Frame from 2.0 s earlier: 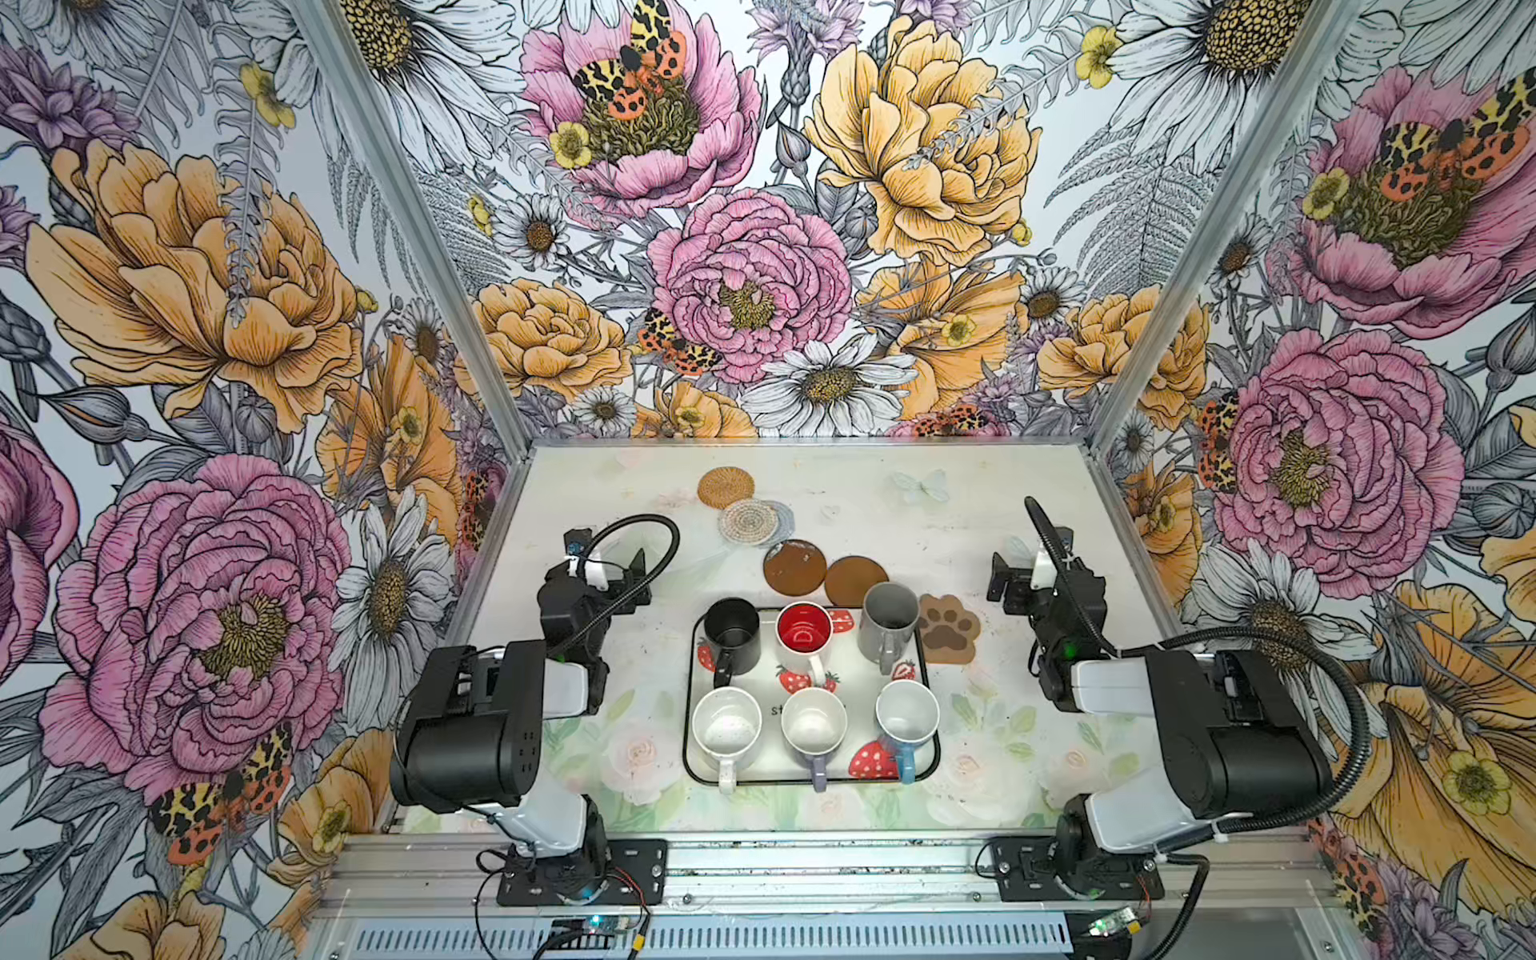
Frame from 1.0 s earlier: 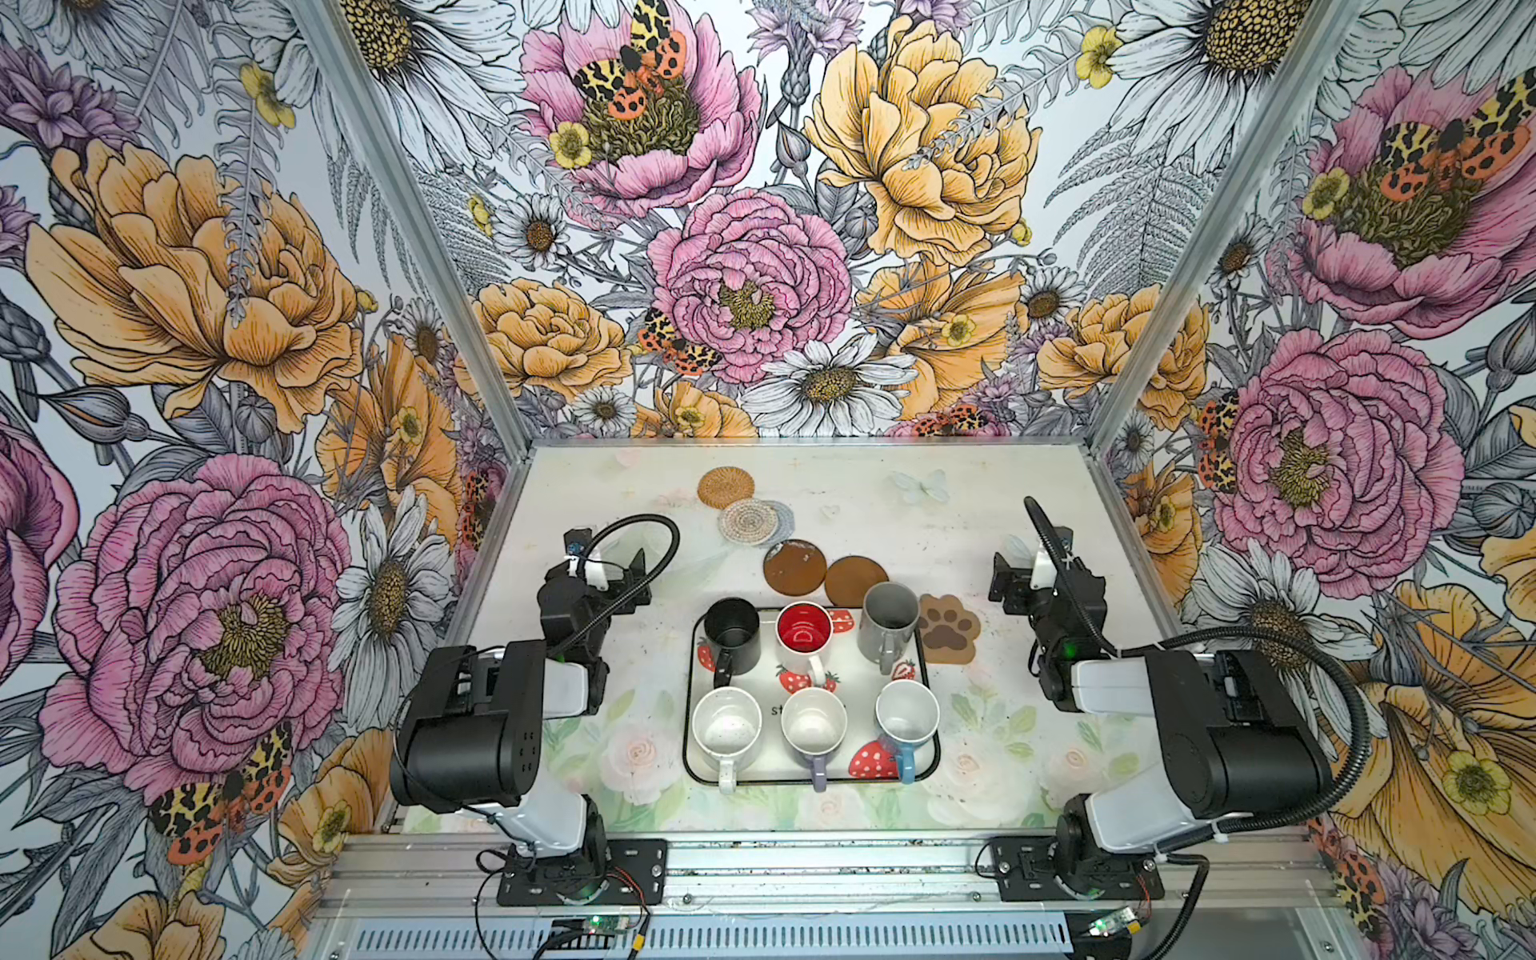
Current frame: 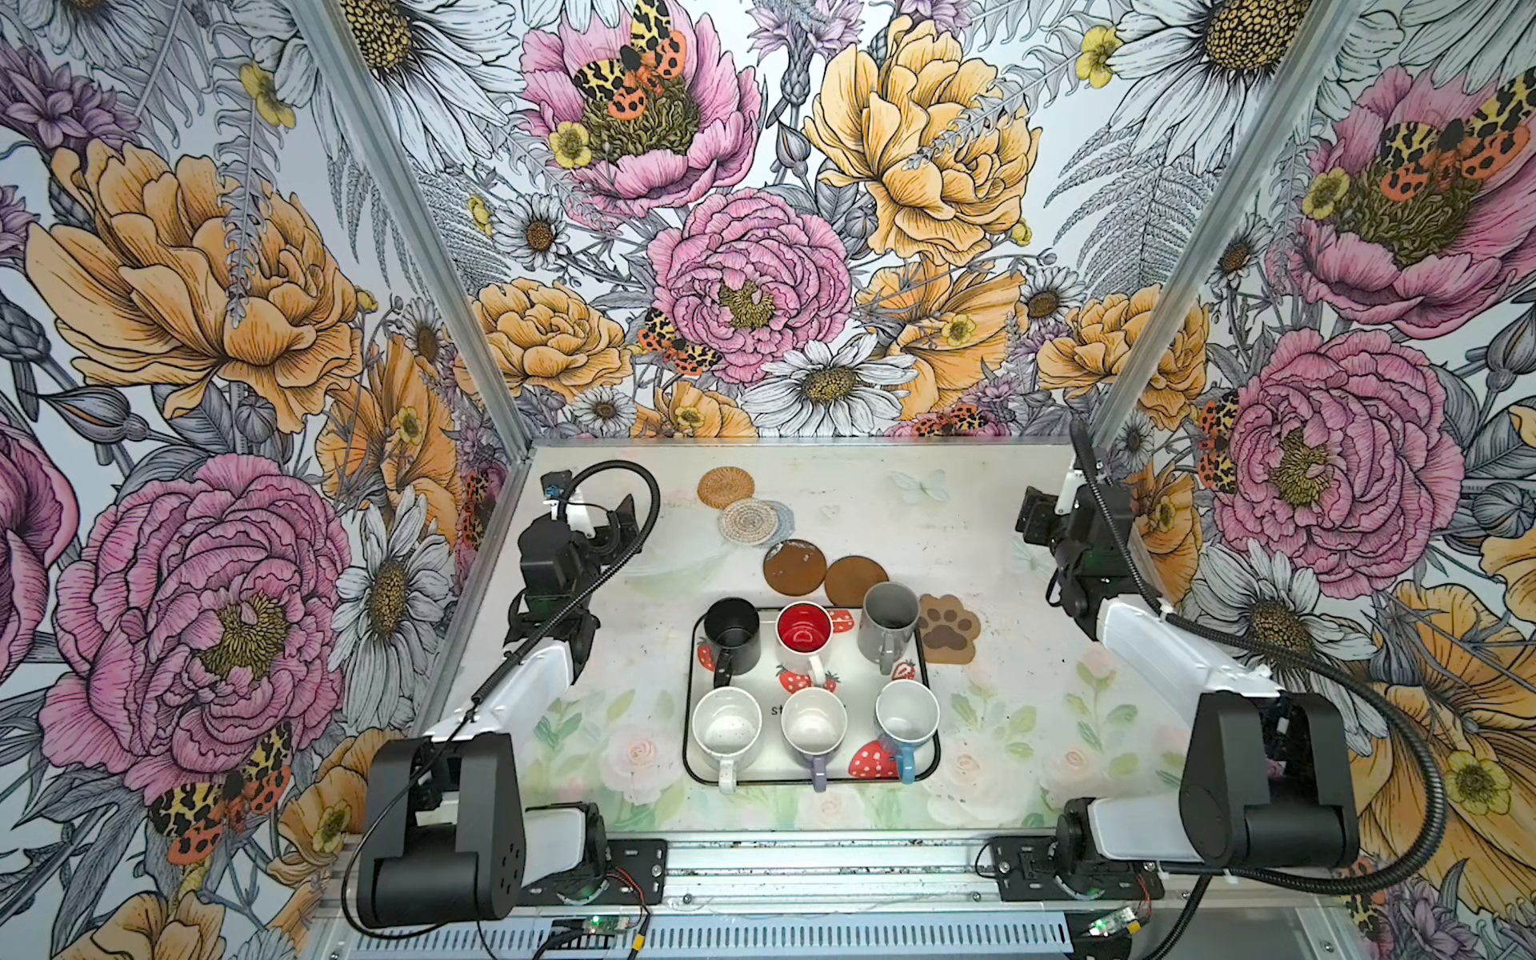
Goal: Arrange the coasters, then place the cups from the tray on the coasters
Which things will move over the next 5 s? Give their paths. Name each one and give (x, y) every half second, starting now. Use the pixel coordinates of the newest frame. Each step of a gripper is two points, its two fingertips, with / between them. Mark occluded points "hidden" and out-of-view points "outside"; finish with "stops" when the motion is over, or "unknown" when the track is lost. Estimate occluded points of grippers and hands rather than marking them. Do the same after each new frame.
paw-shaped brown coaster: (946, 629) (946, 629) (946, 629) (946, 629) (946, 625) (946, 607) (945, 587) (943, 568) stops
robot's left gripper: (574, 506)/(633, 501) (637, 509)/(692, 507) (659, 513)/(714, 513) (659, 512)/(716, 513) (657, 511)/(715, 512) (656, 508)/(714, 508) (653, 499)/(712, 498) (654, 496)/(713, 495) (653, 488)/(713, 487) stops
robot's right gripper: (1028, 492)/(1075, 500) (974, 557)/(1013, 565) (954, 640)/(987, 644) (947, 676)/(979, 680) (937, 672)/(967, 676) (932, 650)/(960, 655) (937, 625)/(964, 632) (938, 596)/(965, 602) (943, 575)/(970, 581) (940, 586)/(967, 591) (932, 598)/(959, 603)

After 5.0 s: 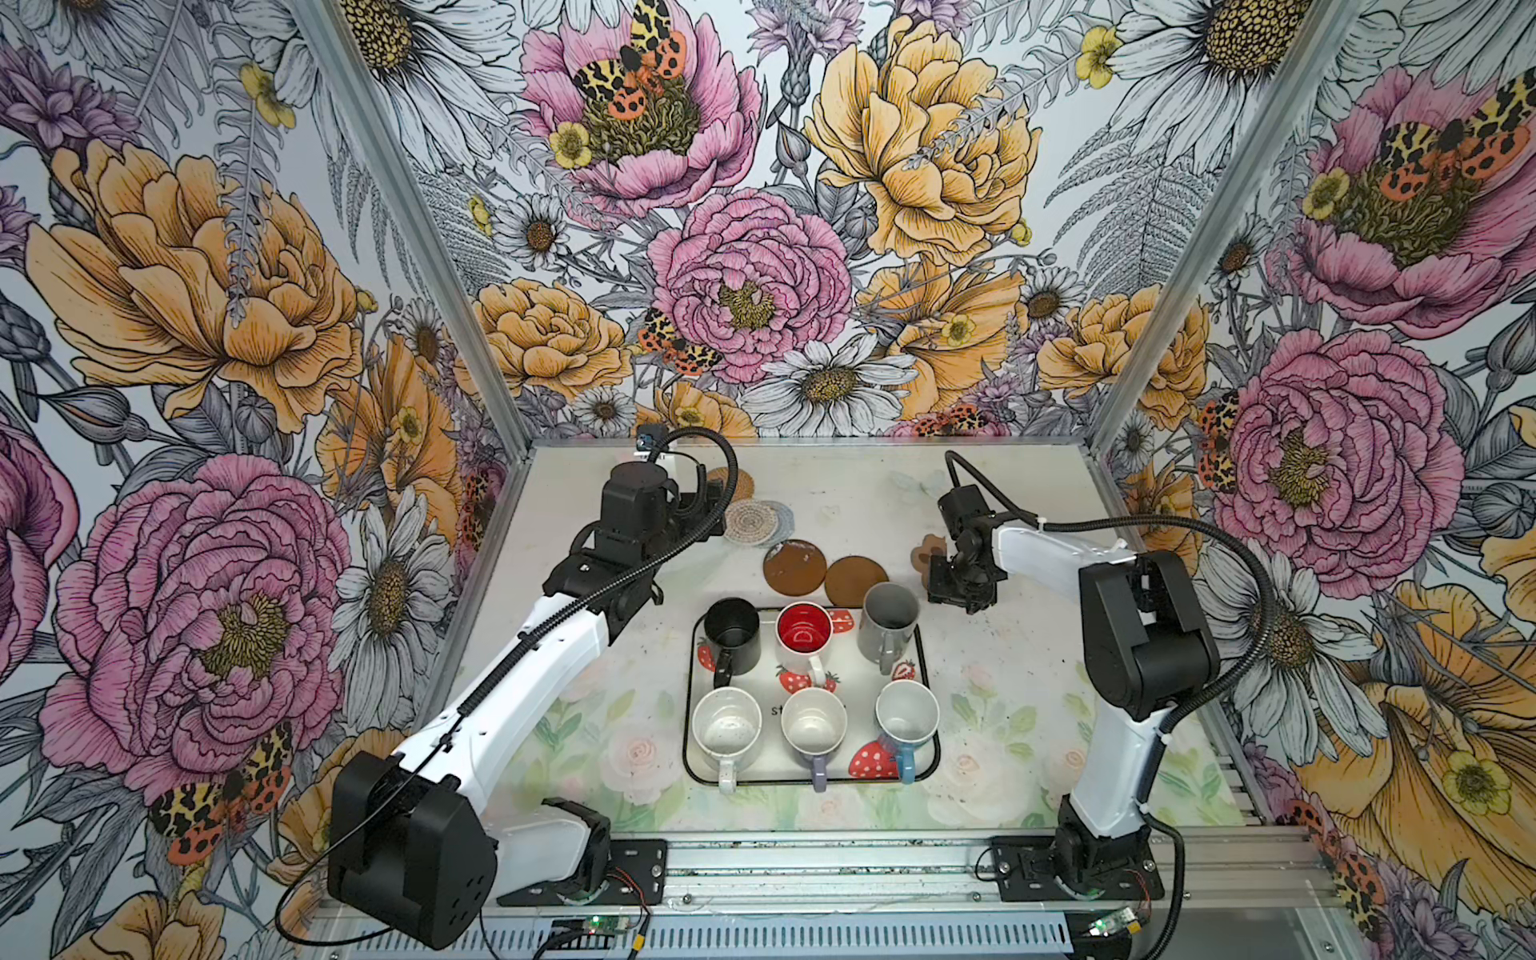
robot's left gripper: (662, 485)/(722, 485) (664, 485)/(724, 486) (717, 480)/(768, 480) (791, 519)/(831, 518) (810, 569)/(844, 566) (819, 584)/(851, 581) (829, 591)/(857, 588) (837, 588)/(859, 585) (839, 586)/(859, 583) (839, 585)/(859, 582) (843, 573)/(861, 570)
robot's right gripper: (932, 598)/(959, 603) (939, 582)/(965, 586) (934, 563)/(961, 568) (905, 545)/(930, 551) (885, 563)/(907, 569) (878, 563)/(900, 569) (876, 561)/(898, 568) (876, 563)/(894, 569) (891, 565)/(912, 573) (886, 583)/(906, 591) (889, 584)/(903, 591)

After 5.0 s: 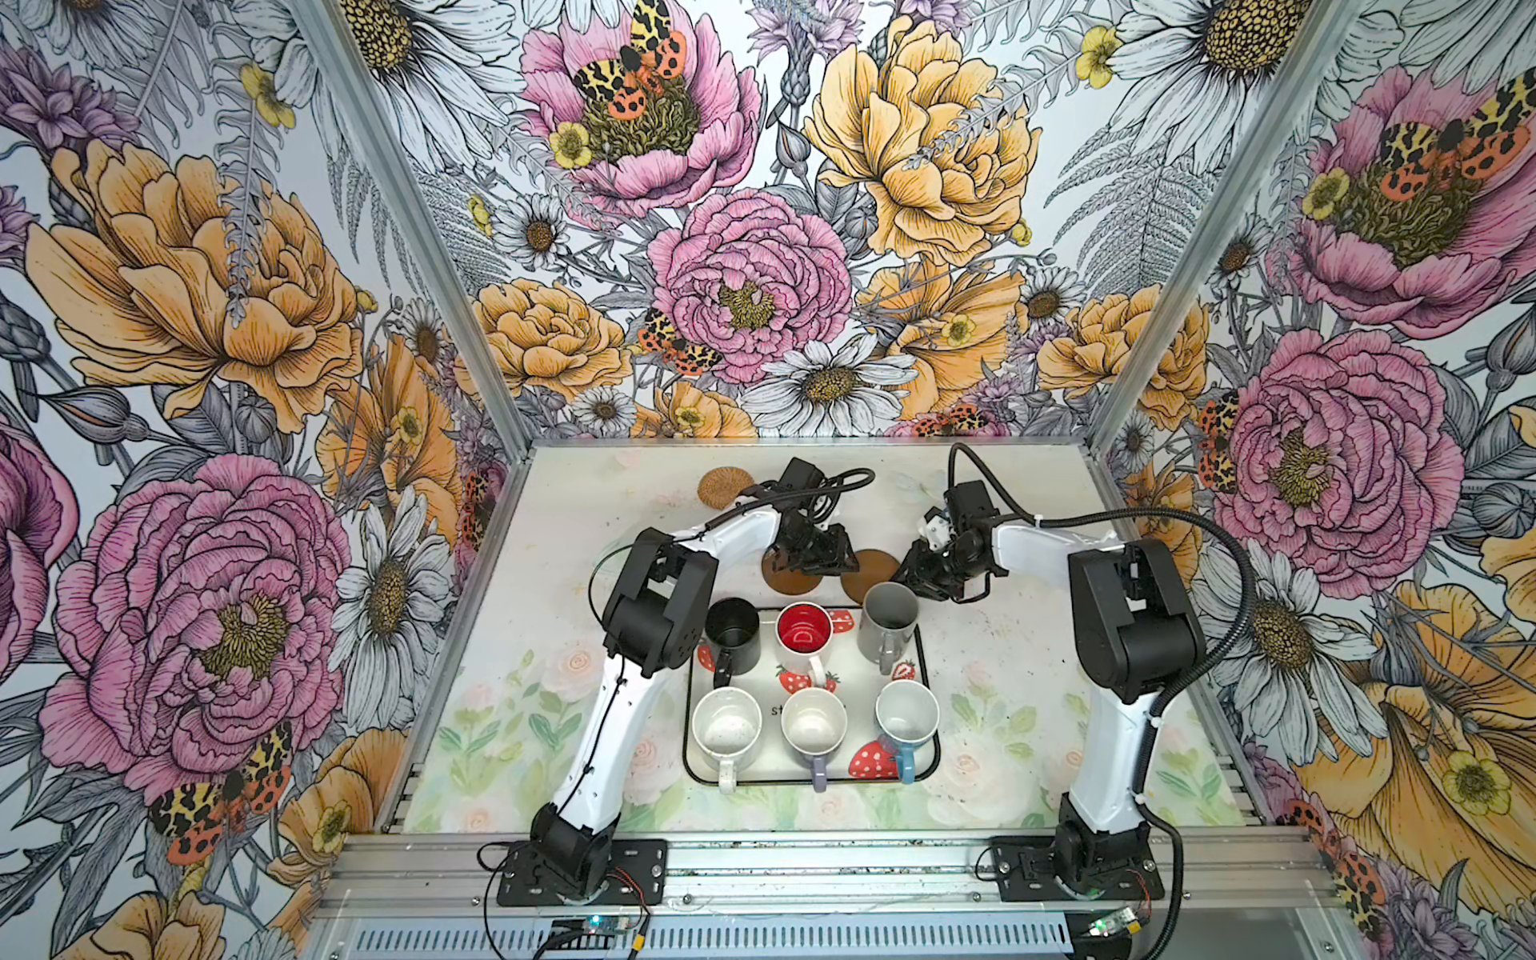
round brown wooden coaster: (871, 576) (877, 557) (884, 547) stops
robot's left gripper: (843, 573)/(861, 570) (851, 552)/(868, 548) (856, 542)/(872, 538) (858, 543)/(874, 538) (859, 543)/(875, 538) (861, 541)/(877, 535) (860, 538)/(879, 533) (819, 490)/(839, 482) (741, 519)/(765, 512) (746, 547)/(771, 541) (753, 562)/(776, 555)
robot's right gripper: (889, 584)/(903, 591) (895, 560)/(908, 567) (899, 551)/(913, 560) (901, 546)/(917, 557) (904, 544)/(922, 556) (907, 539)/(926, 552) (914, 526)/(933, 539) (898, 525)/(917, 537) (854, 521)/(872, 531) (827, 537)/(844, 545) (819, 550)/(836, 559)

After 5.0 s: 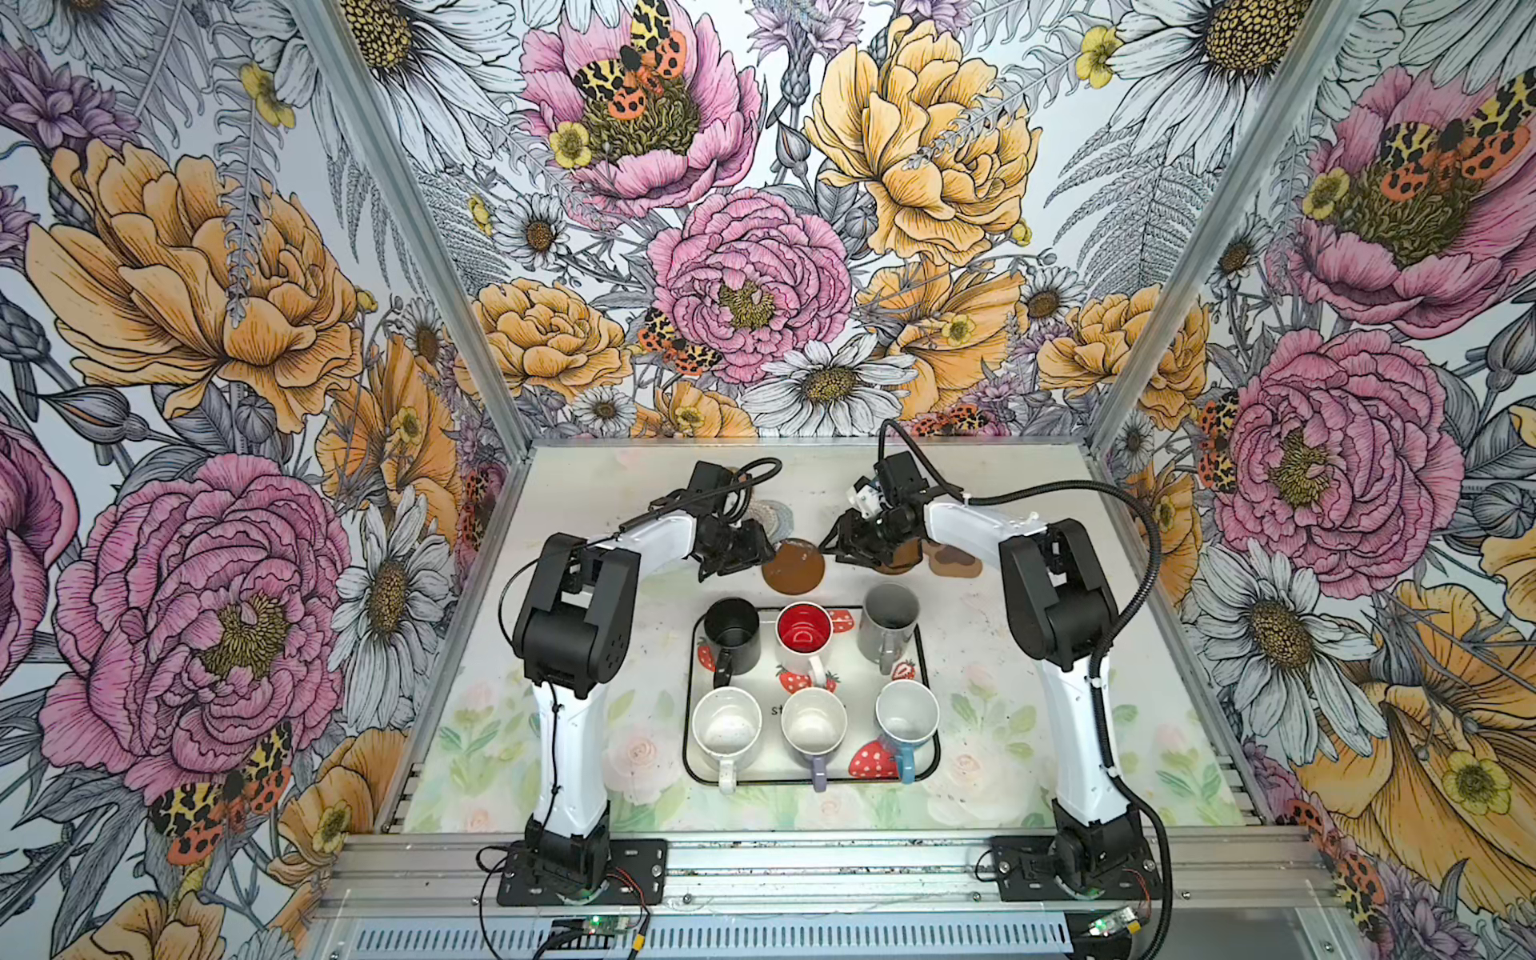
scuffed round brown wooden coaster: (792, 566) (797, 564) (809, 557) (829, 552) (833, 550) stops
robot's left gripper: (754, 563)/(776, 557) (768, 567)/(788, 561) (781, 556)/(800, 551) (804, 546)/(822, 540) (808, 542)/(826, 536) (810, 535)/(828, 528) (813, 534)/(830, 528) (805, 528)/(823, 521) (798, 541)/(816, 533) stops
robot's right gripper: (819, 550)/(835, 559) (815, 553)/(829, 560) (826, 551)/(839, 558) (847, 551)/(861, 558) (847, 547)/(864, 556) (850, 526)/(867, 536) stops

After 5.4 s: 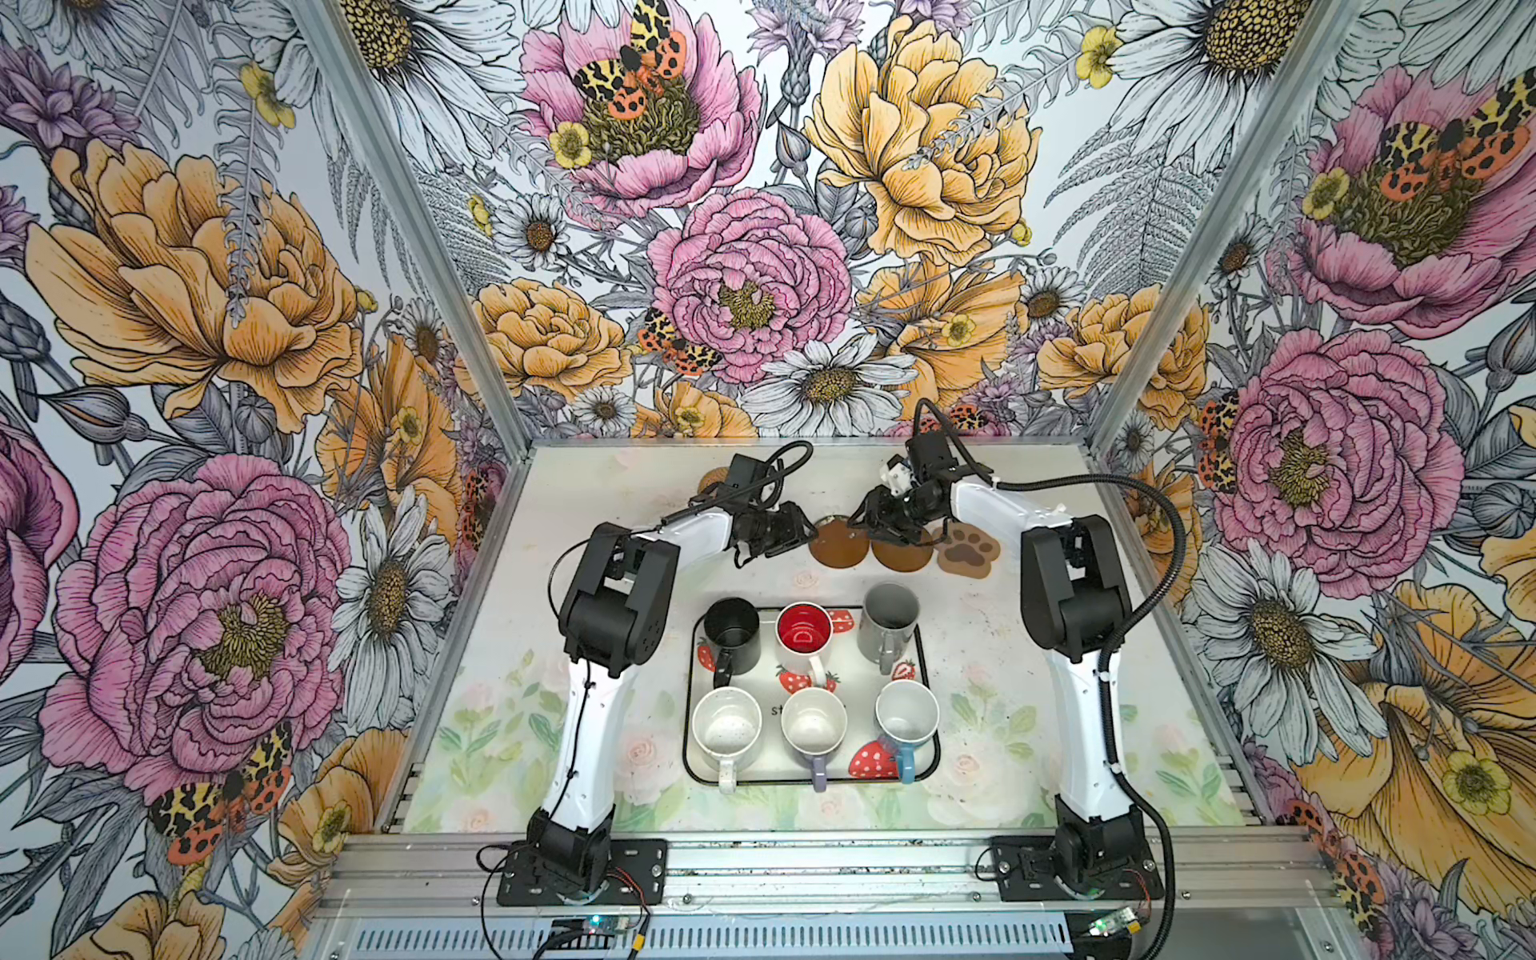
blue-grey woven coaster: hidden hidden (766, 523) (766, 523) (766, 523) (764, 525) (760, 534) (776, 548) stops
robot's left gripper: (801, 542)/(819, 534) (801, 541)/(818, 534) (772, 503)/(791, 496) (733, 479)/(754, 474) (743, 498)/(762, 497) (741, 516)/(754, 516) (737, 527)/(745, 528) (761, 540)/(768, 541) (762, 536)/(771, 537) (744, 543)/(745, 543) (742, 554)/(743, 554)
robot's right gripper: (849, 524)/(867, 535) (858, 516)/(876, 527) (922, 493)/(934, 499) (907, 511)/(912, 513) (895, 520)/(900, 522) (836, 503)/(840, 505) (802, 510)/(805, 511) (793, 526)/(794, 527) (795, 534)/(796, 534) stops

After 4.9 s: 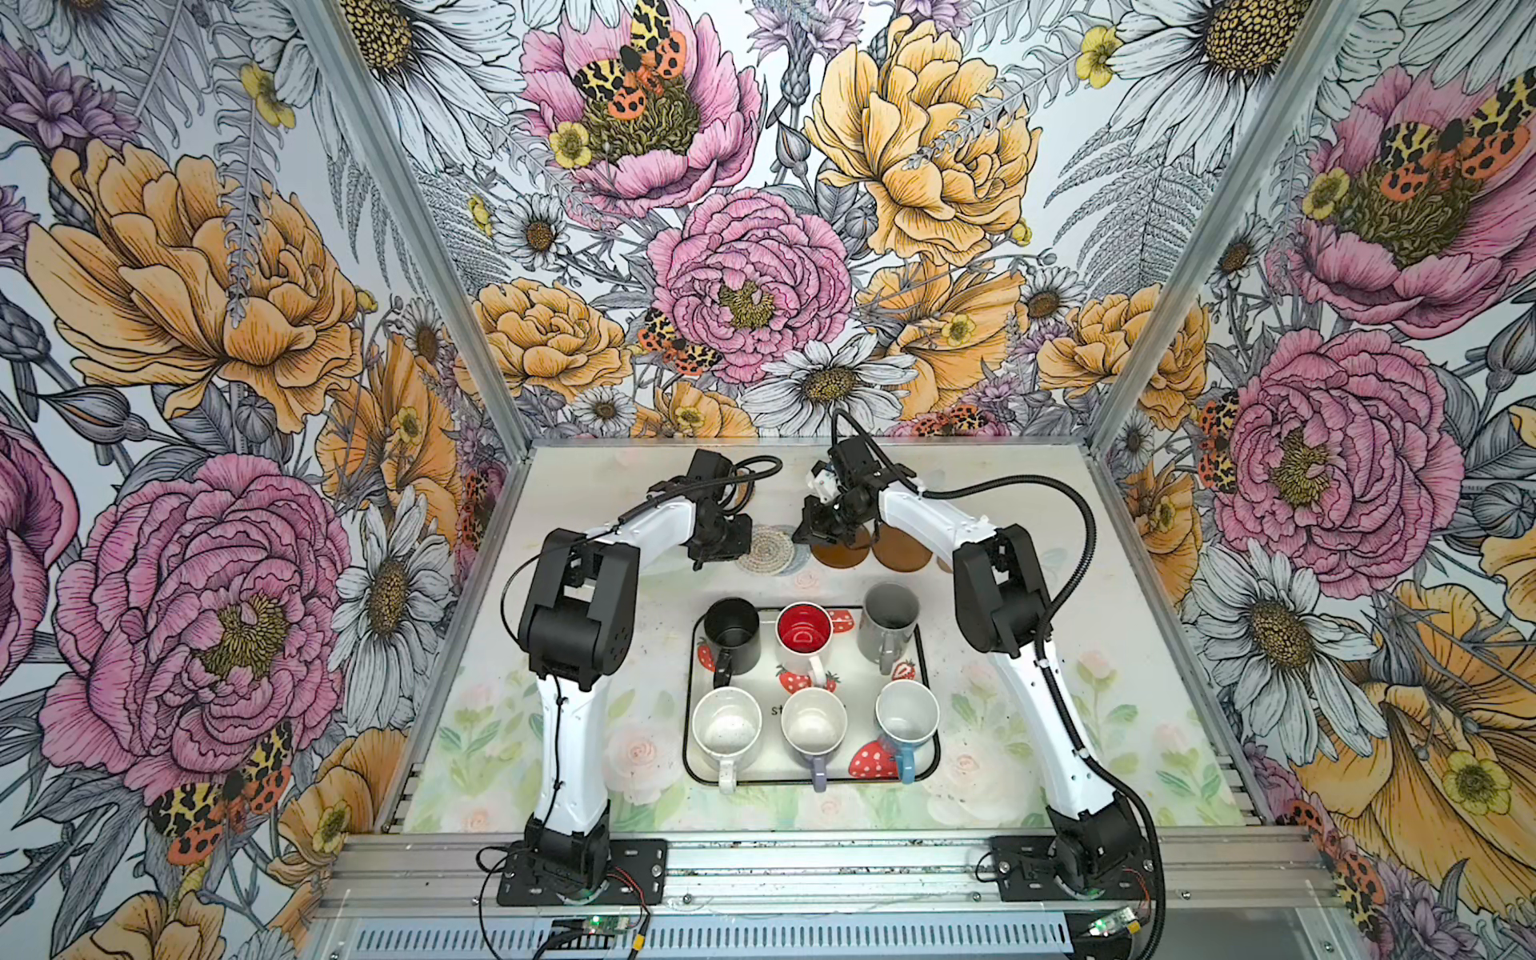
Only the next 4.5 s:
multicoloured cream woven coaster: (763, 550) (747, 547) (727, 542) (717, 540) stops
robot's left gripper: (741, 552)/(742, 552) (734, 550)/(735, 550) (707, 544)/(708, 543) (695, 541)/(697, 541) (692, 538)/(693, 538) (702, 529)/(704, 529) (713, 530)/(714, 530) (716, 533)/(717, 533) (723, 505)/(724, 505) (736, 489)/(737, 489)
robot's right gripper: (793, 539)/(794, 540) (794, 540)/(795, 541) (795, 541)/(796, 541) (794, 539)/(795, 540) (791, 536)/(792, 536) (788, 531)/(789, 532) (784, 524)/(784, 525) (781, 521)/(781, 521) (780, 517)/(780, 518) (785, 480)/(786, 480)

